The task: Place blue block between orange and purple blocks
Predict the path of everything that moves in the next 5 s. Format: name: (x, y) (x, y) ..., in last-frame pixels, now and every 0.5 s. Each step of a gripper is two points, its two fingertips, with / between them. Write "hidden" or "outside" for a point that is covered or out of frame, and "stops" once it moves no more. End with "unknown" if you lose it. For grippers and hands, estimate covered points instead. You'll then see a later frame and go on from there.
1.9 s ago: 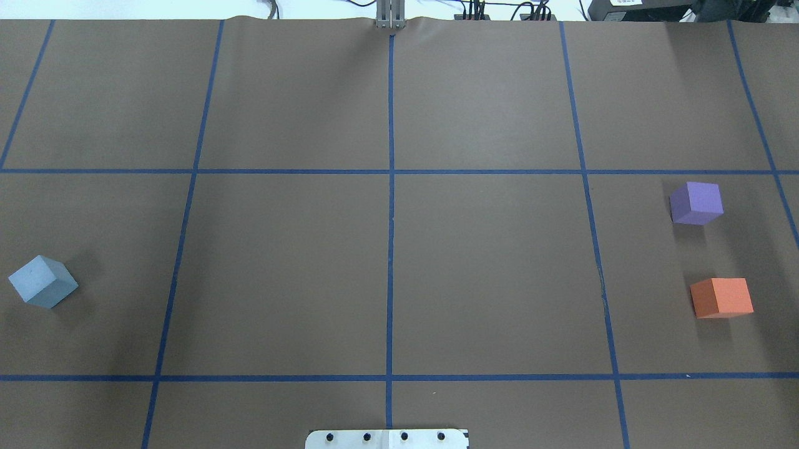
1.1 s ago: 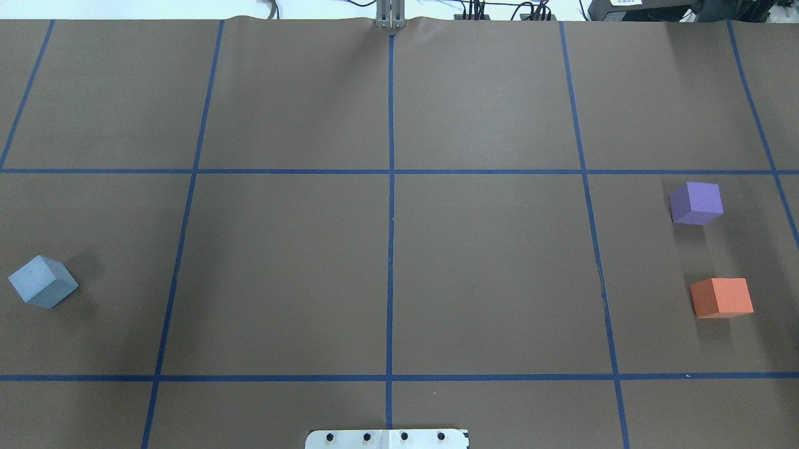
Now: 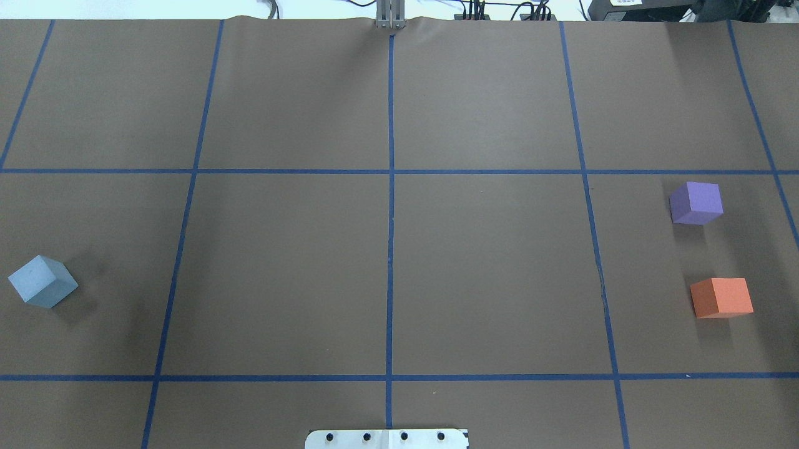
light blue block: (42, 282) (42, 282) (42, 282) (42, 282) (54, 279) (112, 245) (225, 236) (355, 243) (391, 244) stops
robot's left gripper: outside (4, 234)/(25, 270) (20, 262)/(42, 296) (23, 270)/(47, 301) (40, 278)/(57, 299) (95, 248)/(113, 264) (211, 223)/(235, 233) (341, 247)/(370, 251) (378, 249)/(415, 250) (379, 235)/(428, 237) (304, 188)/(353, 201)
robot's right gripper: outside outside outside outside outside outside outside outside outside outside (765, 138)/outside

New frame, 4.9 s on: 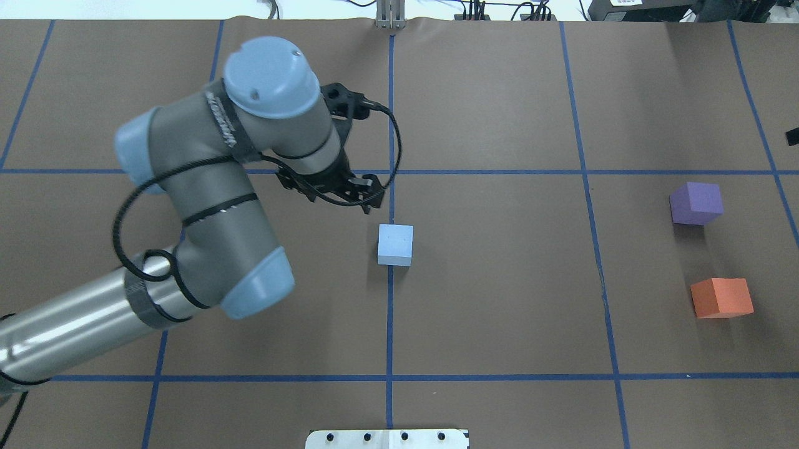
light blue block: (395, 244) (395, 244) (395, 244) (395, 244) (395, 244) (395, 244) (395, 239) (434, 206) (553, 182) (660, 193) (720, 219)
robot's left gripper: (318, 196)/(368, 207) (185, 102)/(231, 125) (46, 68)/(94, 90) outside outside outside outside outside stops
robot's right gripper: (783, 140)/outside (595, 141)/(645, 146) (461, 172)/(513, 180) (396, 206)/(448, 212) (373, 236)/(422, 240) (373, 246)/(419, 247) (377, 242)/(409, 243) (400, 199)/(431, 202) (529, 176)/(561, 177) (669, 197)/(701, 196) (712, 224)/(743, 224)

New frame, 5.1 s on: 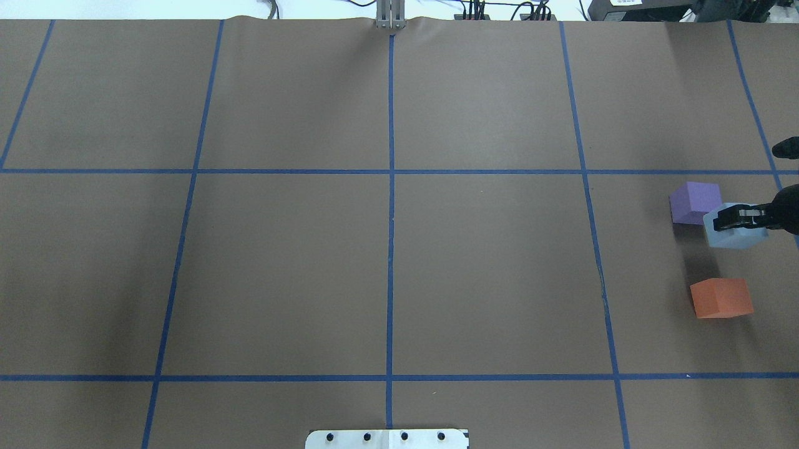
light blue block: (734, 226) (723, 236) (712, 246) (706, 248) stops
robot's right gripper: (712, 226)/(742, 226) (696, 238)/(726, 240) (688, 247)/(718, 247) (685, 248)/(714, 247) (677, 248)/(719, 246) (718, 220)/(764, 217) outside outside stops

